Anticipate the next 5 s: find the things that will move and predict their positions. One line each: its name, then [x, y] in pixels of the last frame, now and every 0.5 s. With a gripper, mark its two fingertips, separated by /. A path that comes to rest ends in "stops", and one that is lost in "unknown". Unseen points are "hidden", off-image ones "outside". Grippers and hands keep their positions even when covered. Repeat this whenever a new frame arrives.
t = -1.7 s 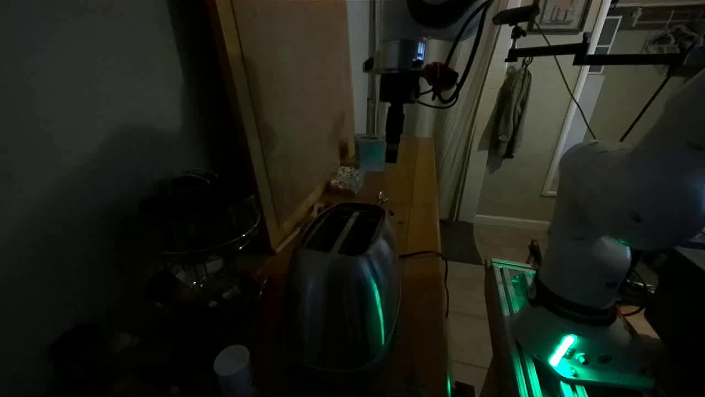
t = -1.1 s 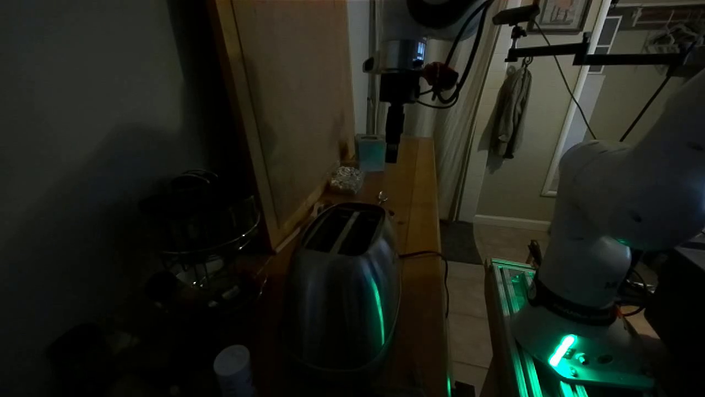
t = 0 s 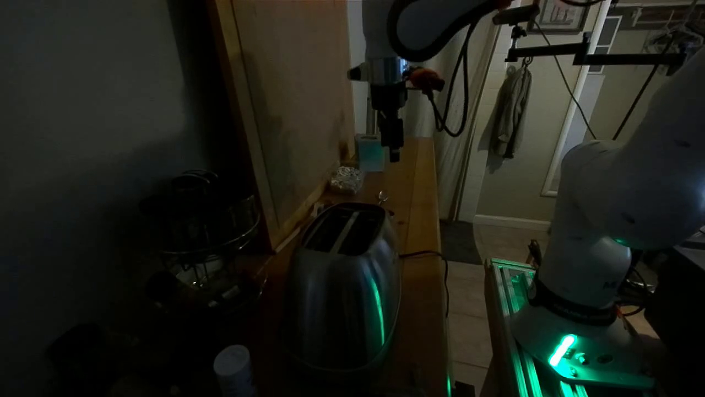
gripper: [386, 145]/[394, 160] [382, 144]/[392, 158] [387, 154]/[406, 163] [379, 165]/[403, 171] [373, 172]/[397, 178] [377, 180]/[402, 183] [372, 192]/[398, 193] [369, 195]/[393, 198] [371, 199]/[389, 202] [370, 204]/[386, 206] [378, 204]/[380, 204]

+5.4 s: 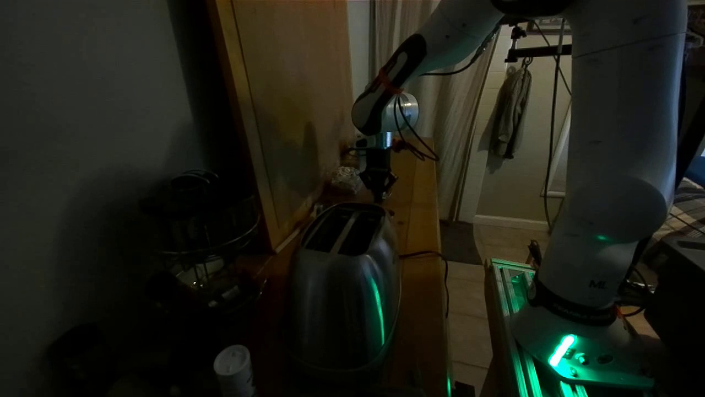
metal spoon: [379, 198] [380, 188] [380, 173] [380, 175] [374, 172] [362, 165] [353, 159] [351, 158] [350, 159] [348, 162] [346, 165]
gripper: [378, 201]/[380, 201] [379, 190]/[381, 190] [380, 175]/[382, 176] [380, 177]/[382, 178] [375, 176]/[377, 176] [367, 169]/[369, 169] [351, 159]/[354, 160] [352, 160]/[354, 161] [350, 163]/[352, 164] [345, 167]/[347, 168] [345, 168]/[347, 169]

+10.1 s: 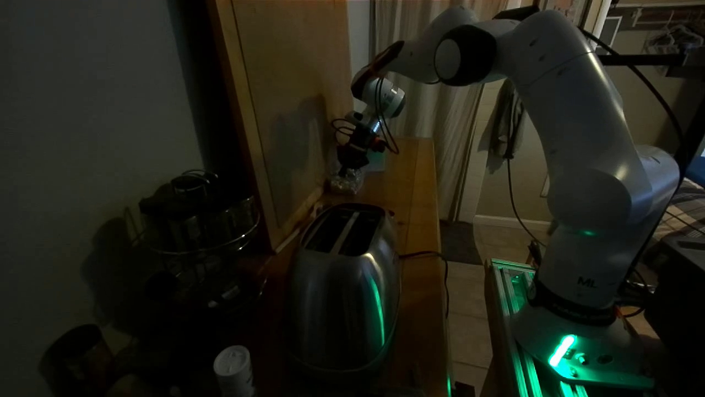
metal spoon: [343, 174] [344, 169] [347, 167] [349, 172] [349, 180] [349, 187] [351, 185] [354, 187] [355, 189] [356, 190] [360, 192]
gripper: [342, 177]/[343, 177] [344, 172]/[346, 173] [346, 168]/[348, 169] [349, 177]/[351, 177] [350, 178]/[352, 179] [347, 193]/[350, 194] [349, 191]/[351, 192] [352, 191]/[354, 192] [354, 193]/[356, 194] [354, 195]/[356, 196] [358, 201]/[361, 202]

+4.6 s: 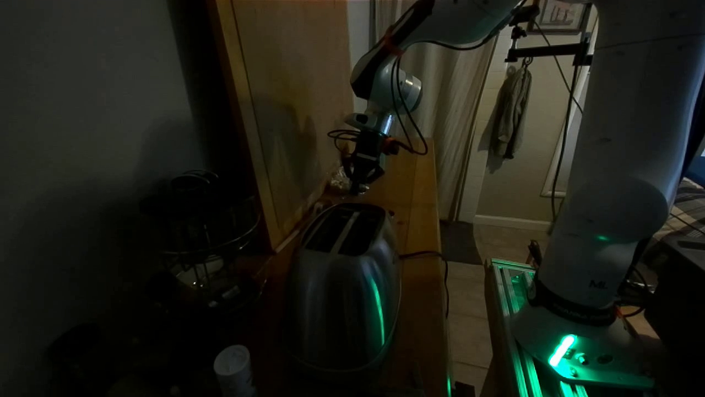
metal spoon: [356, 190] [361, 193] [367, 195] [373, 195] [375, 196] stops
gripper: [354, 195]/[356, 196] [360, 202]/[362, 202] [363, 200]/[366, 200] [373, 199]/[376, 199] [378, 199]/[381, 199] stops

